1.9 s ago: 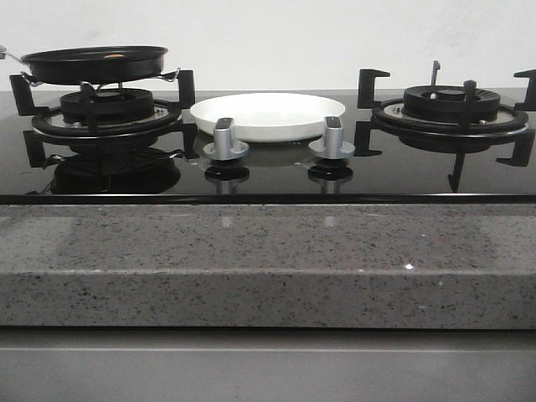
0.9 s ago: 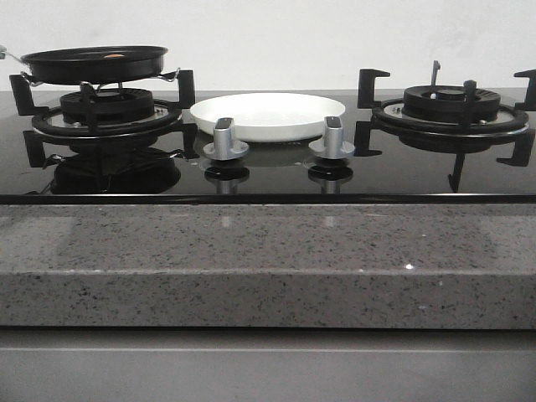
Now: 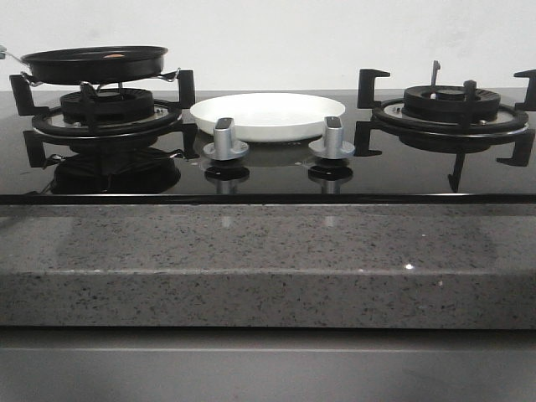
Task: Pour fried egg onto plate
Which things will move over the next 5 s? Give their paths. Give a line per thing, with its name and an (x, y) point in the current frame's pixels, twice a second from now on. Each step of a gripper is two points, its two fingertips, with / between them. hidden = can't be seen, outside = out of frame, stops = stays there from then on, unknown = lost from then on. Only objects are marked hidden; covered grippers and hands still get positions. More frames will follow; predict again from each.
robot's right gripper: outside outside outside outside outside outside (362, 35)/(400, 42) (341, 81)/(375, 89) (326, 94)/(353, 103) (331, 100)/(356, 111) (338, 107)/(348, 111)

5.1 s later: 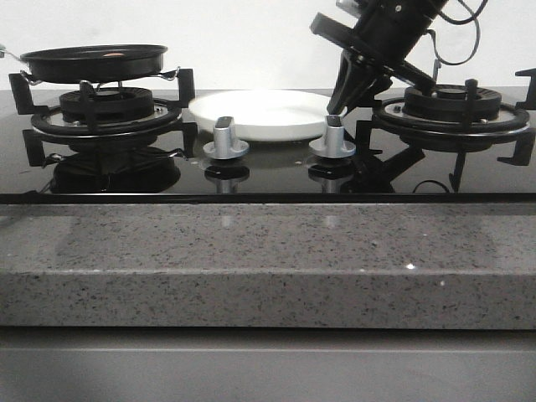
white plate: (266, 115) (269, 57) (271, 67) (272, 79) (269, 99) (267, 119) stops
robot's right gripper: (340, 108)/(346, 110) (347, 60)/(348, 61) outside (372, 67)/(374, 67) (365, 90)/(368, 91) stops

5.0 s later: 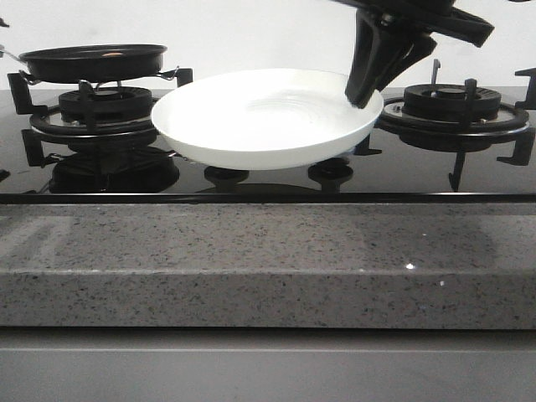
black frying pan: (93, 64) (93, 63) (94, 47) (135, 22) (180, 5) (217, 0) (207, 6) (159, 9) (113, 13) (95, 28) (95, 52)
fried egg: (102, 65) (102, 63) (104, 48) (141, 25) (180, 10) (209, 9) (219, 41) (222, 99) (224, 120) stops

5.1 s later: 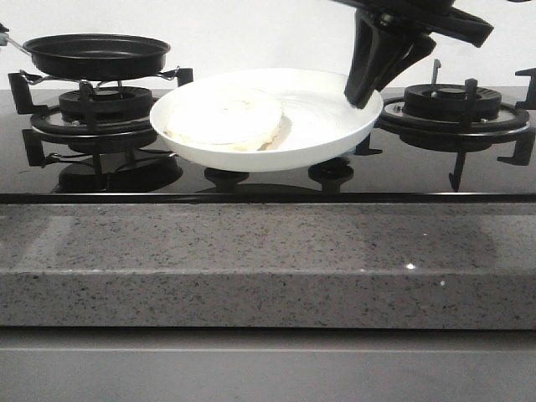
white plate: (266, 120) (266, 120) (266, 120) (266, 120) (266, 120) (266, 120) (266, 119) (263, 70) (276, 77) (291, 101) (283, 113)
fried egg: (224, 120) (224, 120) (224, 120) (224, 120) (224, 120) (224, 120) (223, 119) (227, 69) (242, 75) (259, 98) (250, 108)
robot's right gripper: (364, 91)/(367, 91) (364, 91)/(367, 91) (364, 91)/(367, 91) (364, 91)/(367, 91) (364, 91)/(367, 91) (364, 91)/(367, 91) (364, 90)/(366, 91) (349, 28)/(351, 29) (361, 58)/(362, 58) (369, 87)/(371, 87) (350, 91)/(372, 99)

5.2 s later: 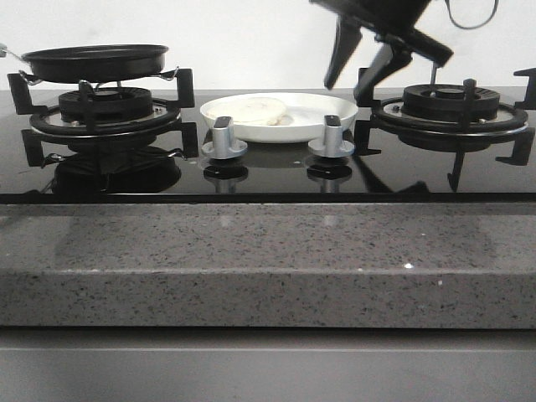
robot's right gripper: (338, 81)/(363, 92) outside outside outside outside outside outside stops

